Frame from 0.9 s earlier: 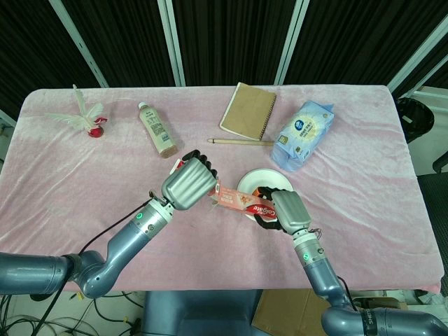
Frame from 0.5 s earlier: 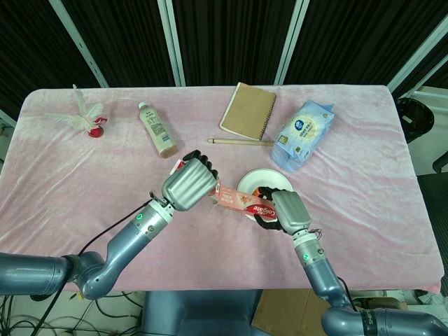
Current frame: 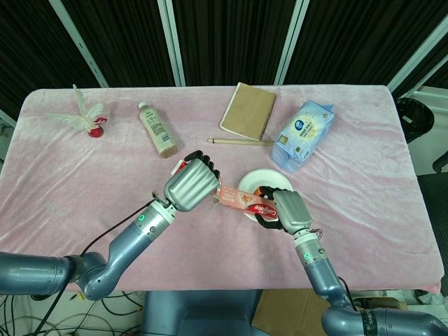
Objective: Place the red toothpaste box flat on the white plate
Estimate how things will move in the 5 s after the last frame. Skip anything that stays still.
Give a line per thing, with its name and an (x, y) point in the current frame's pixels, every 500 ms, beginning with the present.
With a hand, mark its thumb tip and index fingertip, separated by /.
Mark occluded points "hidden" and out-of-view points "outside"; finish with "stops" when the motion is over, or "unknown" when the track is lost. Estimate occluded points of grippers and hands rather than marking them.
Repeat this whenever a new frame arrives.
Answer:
red Colgate toothpaste box: (250, 203) (249, 203) (251, 200) (254, 195) (260, 187) (269, 174) (286, 161) (293, 168) (289, 188) (282, 198) (276, 201)
red and white toothpaste tube: (199, 180) (200, 180) (212, 178) (228, 177) hidden (257, 166) hidden hidden hidden hidden hidden
left robot hand: (206, 187)/(213, 180) (207, 187)/(214, 180) (219, 186)/(227, 180) (234, 186)/(248, 174) (237, 184)/(257, 163) (218, 188)/(243, 163) (175, 189)/(200, 158) (133, 204)/(151, 168) (98, 229)/(106, 190) (89, 243)/(94, 203) (90, 247)/(96, 206)
right robot hand: (256, 214)/(255, 193) (255, 213)/(254, 193) (253, 210)/(255, 189) (254, 205)/(258, 183) (259, 198)/(265, 176) (269, 187)/(279, 166) (284, 173)/(299, 154) (292, 181)/(304, 162) (291, 201)/(298, 181) (287, 211)/(290, 191) (286, 213)/(290, 184)

